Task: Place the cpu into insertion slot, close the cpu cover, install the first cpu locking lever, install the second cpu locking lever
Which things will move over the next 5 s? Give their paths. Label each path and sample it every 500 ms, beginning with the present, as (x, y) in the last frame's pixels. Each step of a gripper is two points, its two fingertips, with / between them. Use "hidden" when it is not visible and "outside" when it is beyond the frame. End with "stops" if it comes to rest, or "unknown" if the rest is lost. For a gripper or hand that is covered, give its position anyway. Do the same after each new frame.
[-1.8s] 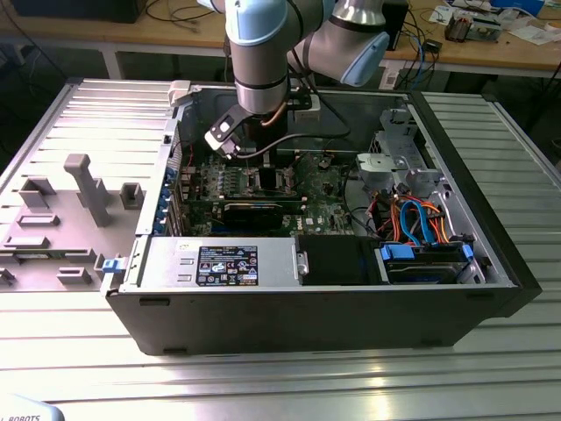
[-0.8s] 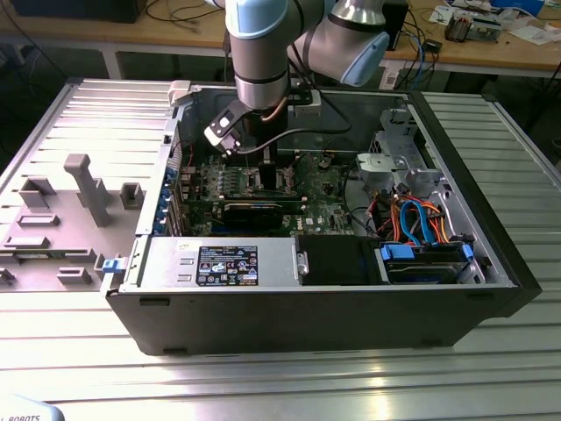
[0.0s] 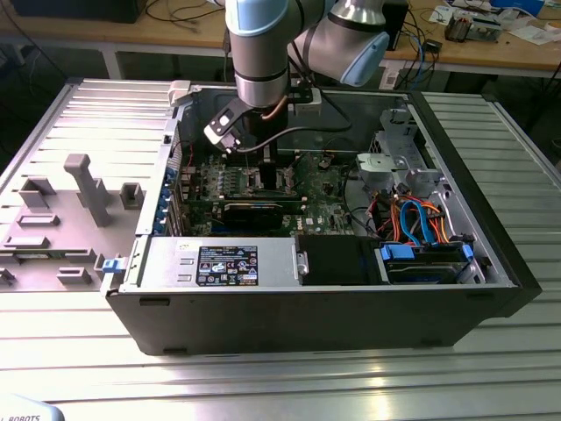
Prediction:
gripper: (270, 187)/(269, 165) (270, 187)/(269, 165) (270, 185)/(269, 163) (270, 182)/(269, 161) (270, 179)/(270, 166) (270, 174)/(270, 172) stops

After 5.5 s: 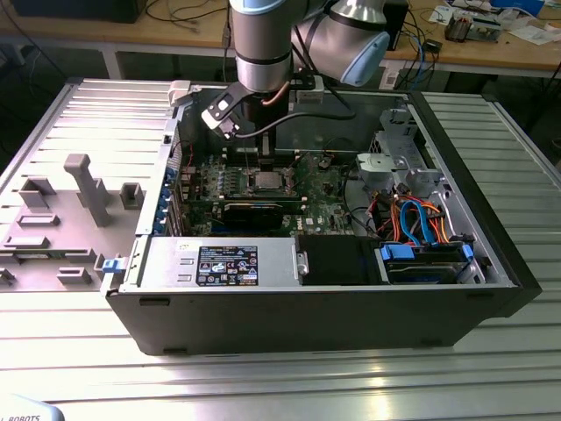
gripper: (267, 169)/(267, 169) (267, 169)/(267, 168) (267, 169)/(267, 168) (267, 169)/(267, 169) (265, 169)/(265, 169) (265, 169)/(265, 169) (269, 169)/(268, 169) (269, 168)/(269, 167) (269, 164)/(269, 164) (269, 159)/(269, 159) (271, 157)/(271, 157)

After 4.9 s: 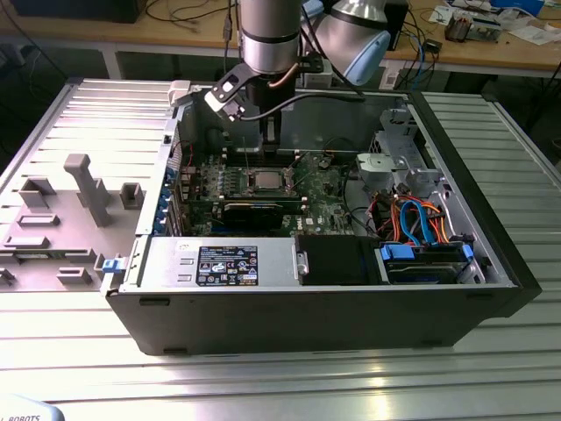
gripper: (270, 157)/(270, 157) (272, 158)/(272, 157) (273, 158)/(273, 157) (273, 158)/(273, 157) (275, 158)/(274, 157) (275, 154)/(275, 153) (275, 152)/(275, 152) (278, 152)/(278, 152) stops

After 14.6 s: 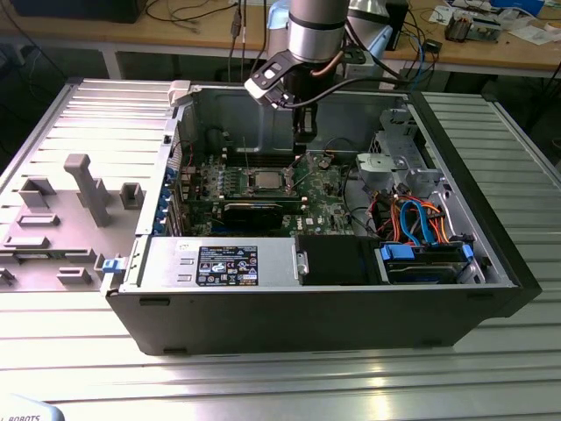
gripper: (299, 152)/(299, 151) (301, 152)/(301, 151) (303, 152)/(303, 151) (306, 152)/(306, 151) (307, 152)/(307, 151) (307, 152)/(307, 151) (308, 152)/(307, 151) (308, 152)/(308, 151) (308, 152)/(308, 151) (309, 152)/(309, 152) (313, 152)/(313, 152)

